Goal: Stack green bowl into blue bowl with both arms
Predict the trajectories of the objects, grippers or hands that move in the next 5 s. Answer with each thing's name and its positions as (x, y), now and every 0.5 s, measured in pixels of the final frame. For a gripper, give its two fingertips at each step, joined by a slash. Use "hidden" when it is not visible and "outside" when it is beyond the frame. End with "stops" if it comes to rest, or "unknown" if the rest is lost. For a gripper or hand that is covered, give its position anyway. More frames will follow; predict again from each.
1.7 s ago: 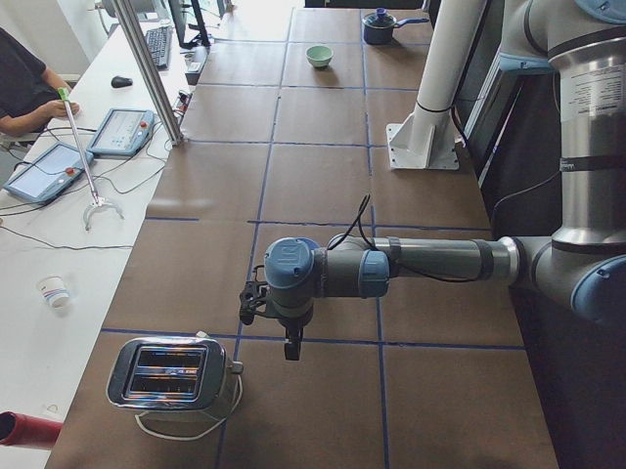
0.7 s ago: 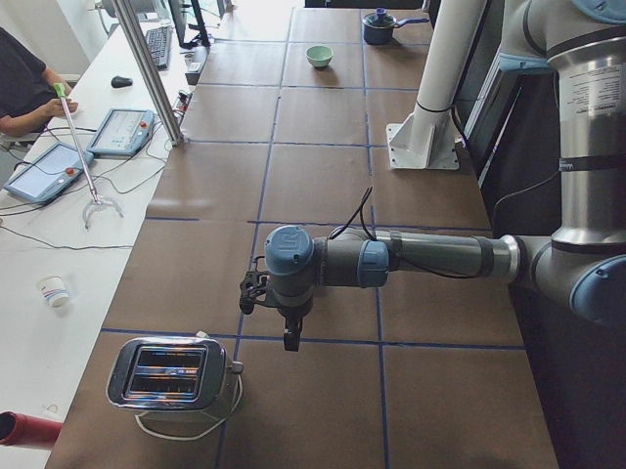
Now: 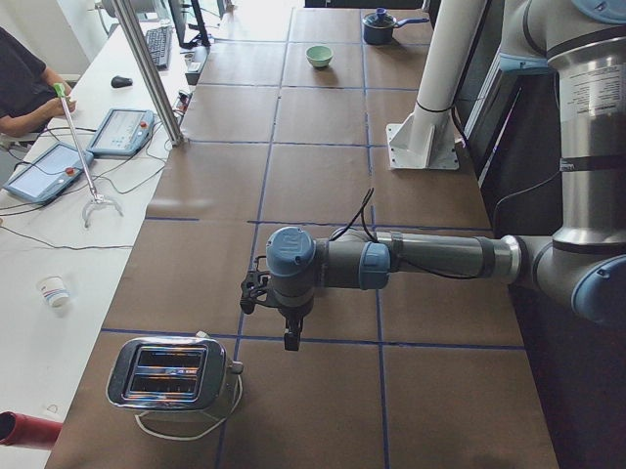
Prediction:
robot's left gripper: (296, 344)/(301, 308) (303, 328)/(307, 293) (302, 302)/(306, 271) (299, 289)/(302, 261) (292, 288)/(296, 261) (298, 285)/(302, 266) (292, 256)/(292, 255) (295, 183)/(295, 182) (308, 151)/(308, 150) stops

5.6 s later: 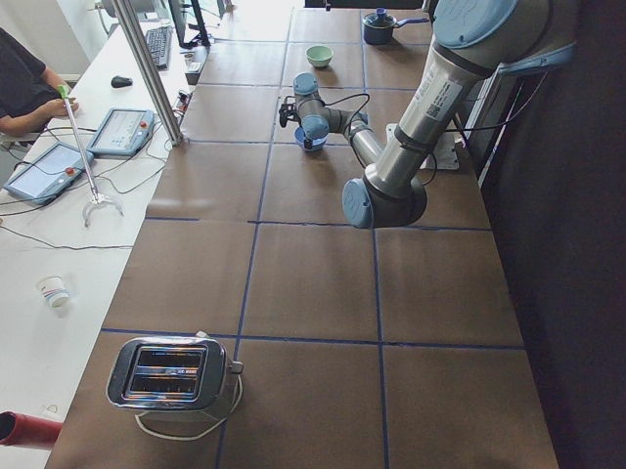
green bowl: (319, 57) (319, 57) (319, 57) (318, 59) (310, 73) (302, 87) (298, 100) (302, 112) (307, 123) (309, 130) (310, 131)
robot's left gripper: (311, 149)/(312, 137) (298, 151)/(298, 130) (294, 177)/(296, 153) (296, 186)/(298, 162) stops
robot's right gripper: (330, 6)/outside (325, 18)/(325, 12) (317, 36)/(319, 31) (319, 52)/(321, 47) (318, 54)/(318, 53) (308, 71)/(308, 71) (304, 99)/(305, 99) (314, 117)/(315, 117) (314, 123)/(314, 123) stops

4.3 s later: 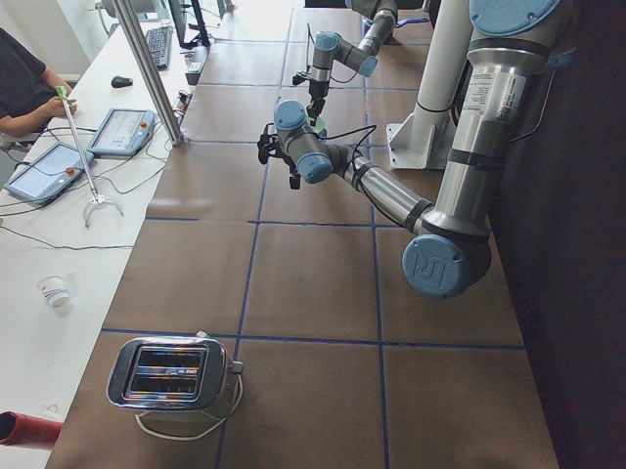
robot's left gripper: (297, 187)/(299, 163) (297, 187)/(299, 162) (297, 186)/(299, 162) (295, 203)/(298, 178) (288, 254)/(298, 228) (277, 308)/(292, 278) (286, 322)/(297, 288) (288, 321)/(298, 287) (286, 334)/(296, 300) (290, 336)/(299, 302) (293, 330)/(301, 295)
robot's right gripper: (314, 124)/(314, 124) (313, 125)/(315, 123) (309, 116)/(318, 110) (313, 81)/(320, 75) (317, 43)/(318, 35) (320, 18)/(317, 10) (327, 1)/outside stops

